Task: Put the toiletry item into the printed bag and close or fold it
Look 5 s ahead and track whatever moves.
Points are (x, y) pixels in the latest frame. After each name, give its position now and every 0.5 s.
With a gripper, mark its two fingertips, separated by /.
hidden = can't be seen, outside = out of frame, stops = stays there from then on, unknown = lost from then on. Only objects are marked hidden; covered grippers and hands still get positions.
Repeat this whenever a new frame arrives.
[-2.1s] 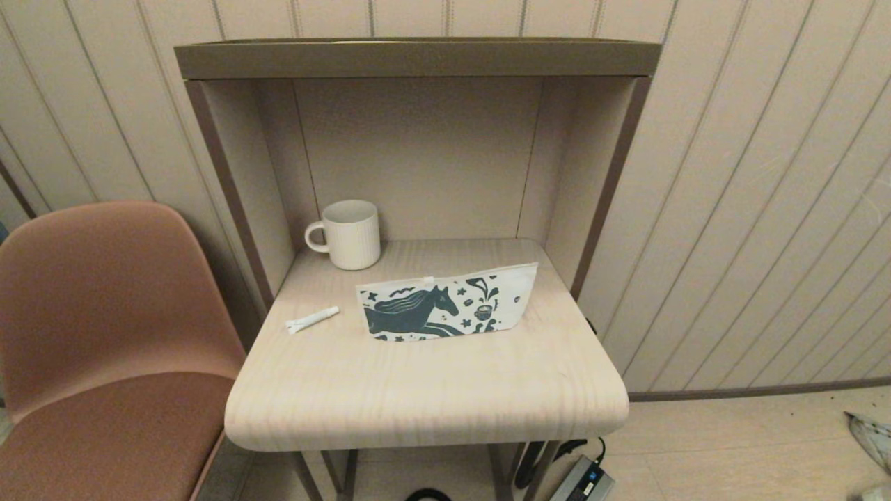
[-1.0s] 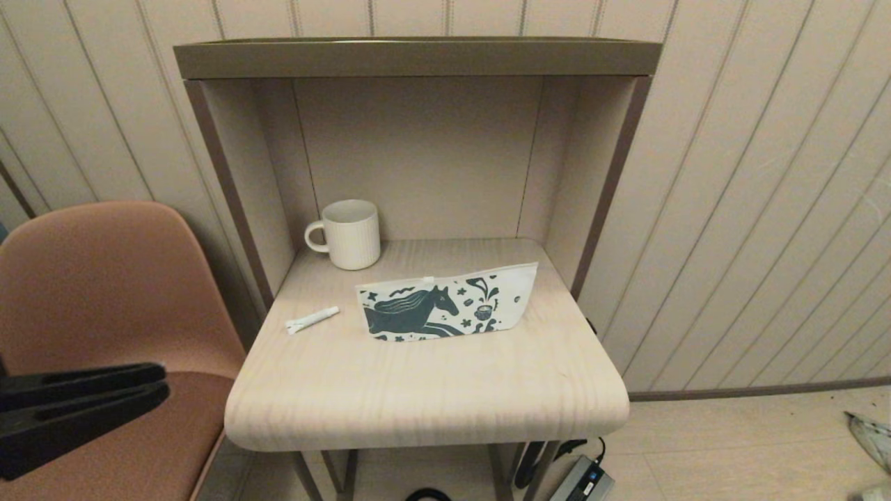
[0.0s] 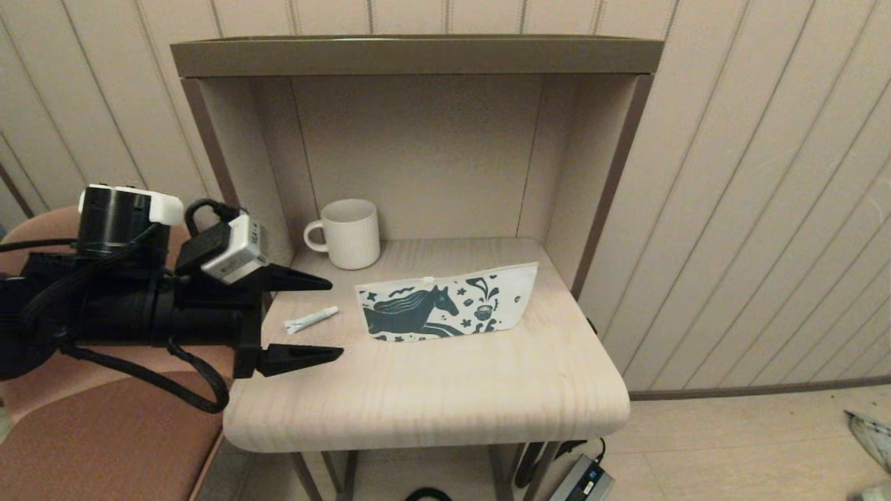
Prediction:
white zip bag with horse print: (445, 305) (445, 305) (445, 305) (447, 307) (449, 309) (451, 312) (449, 316) (442, 319) (471, 365) (511, 331) (523, 341)
robot's left gripper: (331, 282)/(343, 347) (351, 269)/(363, 326) (373, 275)/(385, 327) (388, 282)/(401, 336) (391, 289)/(400, 327) (397, 311)/(397, 312) (391, 308)/(392, 309) (373, 323)/(373, 324) (391, 357)/(391, 359) (422, 332)/(422, 334) (427, 334)/(427, 336)
robot's right gripper: outside outside outside outside outside outside outside (832, 439)/(834, 437) outside (692, 242)/(692, 241) (598, 253)/(598, 250)

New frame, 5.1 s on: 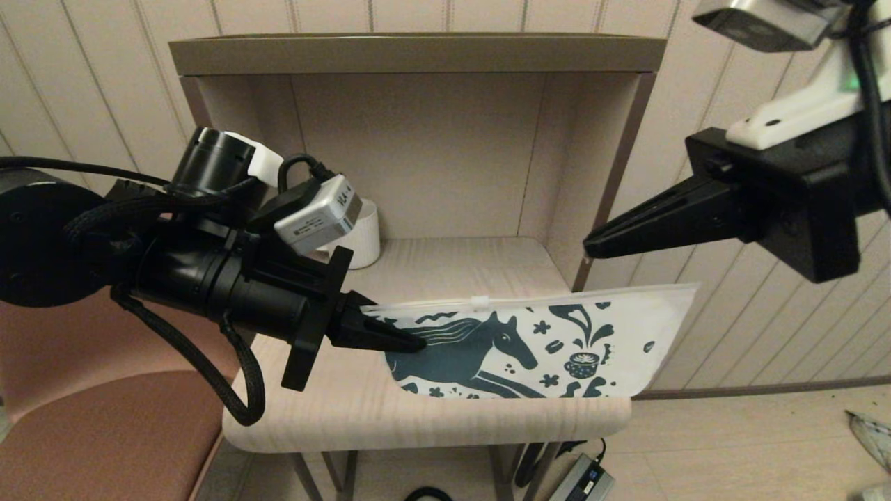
white zip bag with horse print: (526, 345) (520, 346) (520, 346) (519, 347) (519, 348) (517, 349) (515, 349) (523, 357) (532, 366) stops
robot's right gripper: (583, 254)/(582, 252) (515, 312)/(505, 265) (487, 337)/(476, 272) (479, 355)/(470, 284) (477, 364)/(468, 288) (479, 375)/(470, 295) (474, 354)/(469, 307) (476, 335)/(476, 331) (487, 333)/(486, 328) (528, 336)/(528, 332) (580, 334)/(578, 330)

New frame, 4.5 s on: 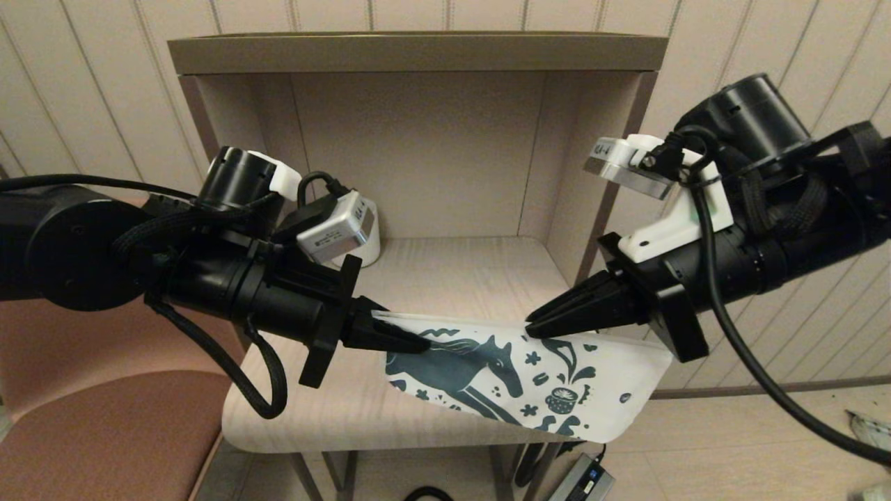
white zip bag with horse print: (525, 376) (529, 371) (526, 364) (519, 356) (512, 349) (499, 339) (490, 333) (494, 333) (504, 337) (496, 347) (473, 340)
robot's left gripper: (426, 336)/(426, 338) (425, 335)/(425, 337) (420, 329)/(420, 331) (415, 324)/(415, 326) (414, 322)/(414, 323) (419, 323)/(419, 325) (427, 329)/(427, 331) (427, 331)/(427, 332) (427, 331)/(427, 333) (424, 338)/(424, 339) (391, 337)/(391, 339)
robot's right gripper: (532, 337)/(531, 332) (583, 334)/(581, 330) (629, 333)/(626, 329) (646, 337)/(644, 333) (634, 335)/(632, 331) (589, 319)/(587, 315) (544, 311)/(543, 308) (566, 297)/(565, 294) (606, 299)/(602, 287) (617, 315)/(601, 272) (639, 275)/(624, 240)

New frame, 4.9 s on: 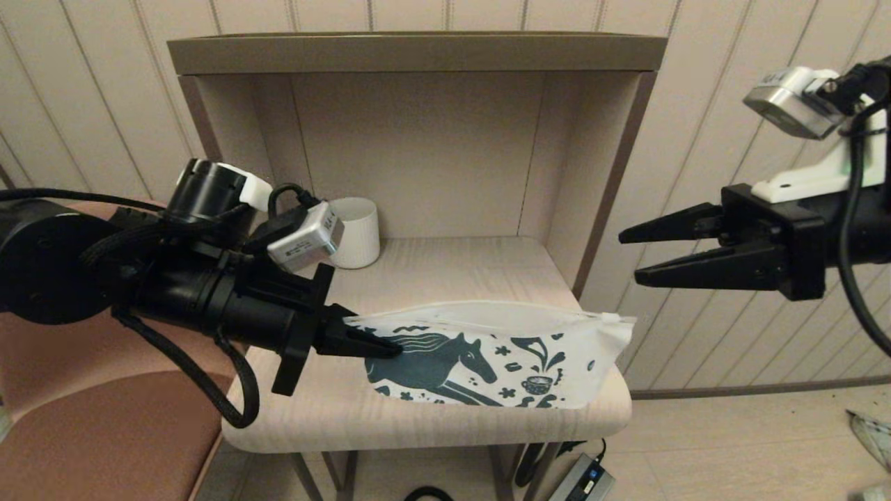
white zip bag with horse print: (490, 355) (427, 299) (365, 245) (306, 211) (270, 219) (239, 246) (226, 248) (219, 248) (215, 251) (212, 253) (210, 256)
robot's left gripper: (401, 342)/(401, 344) (377, 318)/(377, 319) (287, 253)/(287, 254) (231, 230)/(231, 231) (209, 228)/(209, 229) (202, 240)/(203, 241) (194, 237)/(194, 238) (194, 235)/(194, 236) (190, 237)/(190, 239) (184, 240)/(184, 242) (187, 245)/(187, 247)
robot's right gripper: (637, 279)/(621, 240) (631, 284)/(619, 254) (570, 267)/(583, 255) (427, 252)/(480, 245) (352, 292)/(412, 274) (307, 311)/(370, 287) (315, 319)/(376, 293) (319, 317)/(380, 292) (304, 334)/(365, 301) (298, 332)/(359, 299) (316, 325)/(349, 307)

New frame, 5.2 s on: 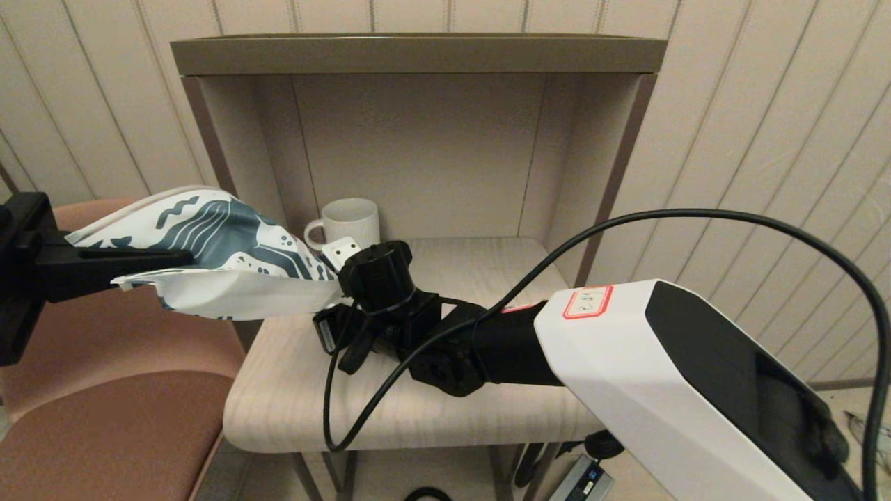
white zip bag with horse print: (209, 257) (209, 259) (226, 259) (232, 245) (238, 231) (245, 221) (250, 224) (253, 224) (256, 225) (261, 227) (294, 231)
small white toiletry tube: hidden hidden (345, 301) (345, 301) (345, 301) (345, 301) (345, 301) (345, 301) (343, 303) (354, 299) (421, 271)
robot's left gripper: (189, 248)/(189, 249) (190, 250)/(190, 252) (191, 253)/(191, 255) (197, 256)/(197, 257) (193, 246)/(193, 247) (193, 239)/(192, 241) (197, 242)/(197, 244) (201, 243)/(201, 245) (203, 244)/(203, 246) (206, 246)/(206, 247) (240, 240)/(241, 241)
robot's right gripper: (321, 323)/(344, 310) (331, 314)/(333, 313) (357, 292)/(359, 291) (432, 254)/(434, 253) (399, 274)/(417, 267) (359, 303)/(401, 284) (330, 320)/(382, 293) (325, 322)/(370, 298) (344, 318)/(357, 311) (363, 315)/(364, 314) (426, 284)/(428, 283)

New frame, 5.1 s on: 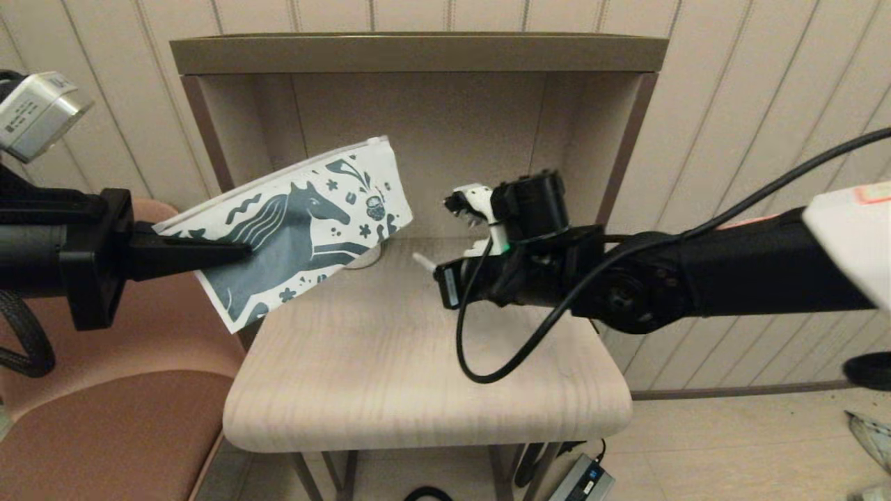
white zip bag with horse print: (298, 231) (338, 245) (381, 259) (404, 271) (426, 282) (429, 285) (430, 287) (425, 274) (430, 288) stops
small white toiletry tube: (430, 267) (503, 210) (551, 149) (521, 198) (491, 247) (479, 269) (469, 288) (459, 282) (489, 296) (491, 290) (474, 289)
robot's left gripper: (248, 242)/(248, 244) (303, 255)/(303, 256) (339, 264)/(339, 266) (380, 266)/(381, 268) (387, 280)/(387, 282) stops
robot's right gripper: (437, 277)/(439, 276) (514, 223)/(516, 222) (560, 166)/(563, 166) (529, 246)/(531, 246) (501, 260)/(504, 260) (503, 285)/(505, 284) (482, 298)/(485, 297) (467, 292)/(469, 291) (506, 309)/(508, 308) (513, 306)/(516, 305) (481, 299)/(483, 298)

